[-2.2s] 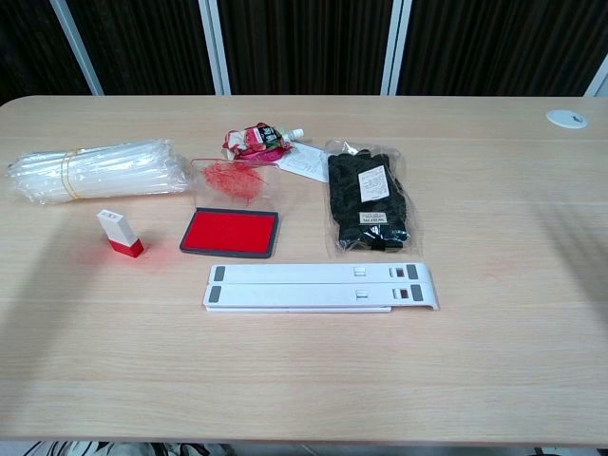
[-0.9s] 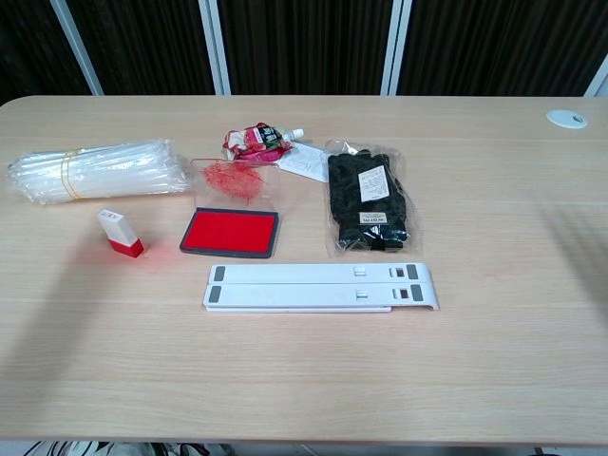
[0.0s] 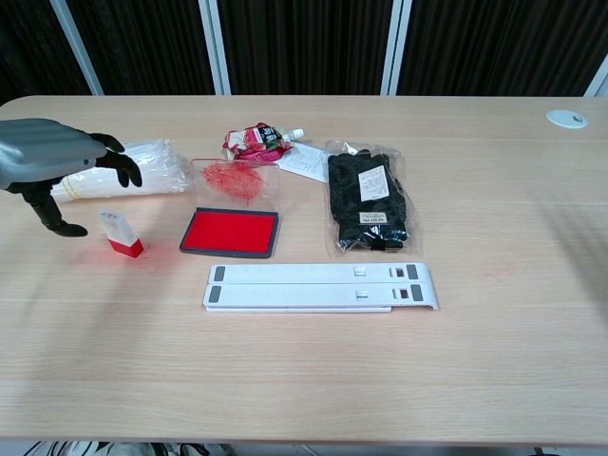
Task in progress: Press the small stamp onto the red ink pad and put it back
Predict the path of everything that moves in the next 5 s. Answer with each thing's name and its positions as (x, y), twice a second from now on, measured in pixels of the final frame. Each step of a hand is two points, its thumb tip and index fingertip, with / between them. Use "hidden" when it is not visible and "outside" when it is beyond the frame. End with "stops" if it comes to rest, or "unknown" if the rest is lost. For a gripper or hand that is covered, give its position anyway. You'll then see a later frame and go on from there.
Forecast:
small white and red stamp: (120, 234) (120, 234) (119, 234) (117, 235) (117, 231) (127, 214) (151, 201) (189, 197) (204, 206) (211, 212) (212, 215)
five-fingered robot hand: (85, 232)/(139, 184) (102, 244)/(141, 213) (108, 239)/(132, 223) (108, 235)/(126, 224) (110, 228)/(124, 218) (120, 212)/(133, 200) (145, 200)/(157, 187) (185, 197)/(195, 183) (202, 206)/(212, 191) (209, 212)/(218, 197) (211, 215)/(220, 200)

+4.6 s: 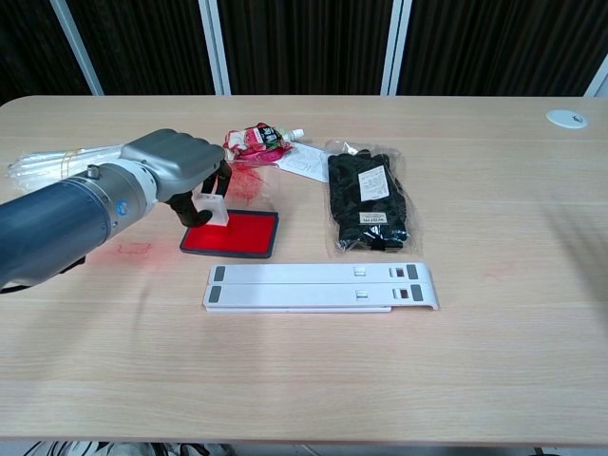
small white and red stamp: (212, 215) (212, 215) (213, 212) (215, 210) (214, 217) (213, 217) (209, 207) (182, 191) (125, 214) (115, 231) (114, 239)
five-fingered robot hand: (210, 214)/(219, 199) (211, 216)/(220, 200) (212, 212)/(222, 197) (213, 211)/(223, 196) (213, 218)/(222, 201) (213, 218)/(222, 202) (208, 208)/(218, 192) (179, 191)/(190, 174) (121, 214)/(132, 197) (110, 231)/(121, 215) (109, 239)/(120, 223)

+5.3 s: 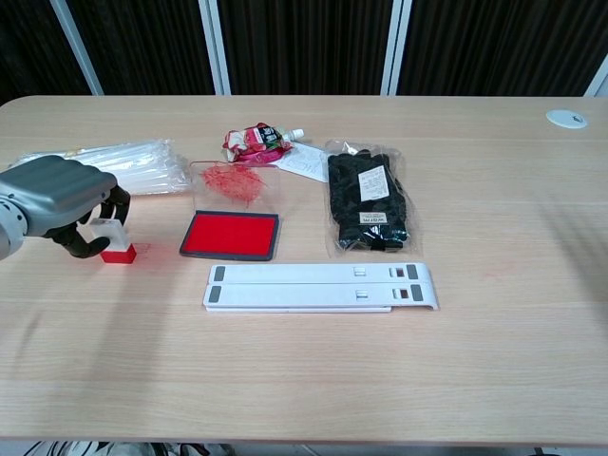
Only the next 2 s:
five-fingered robot hand: (108, 241)/(119, 225) (105, 248)/(124, 223) (82, 242)/(117, 186) (47, 219)/(88, 142) outside

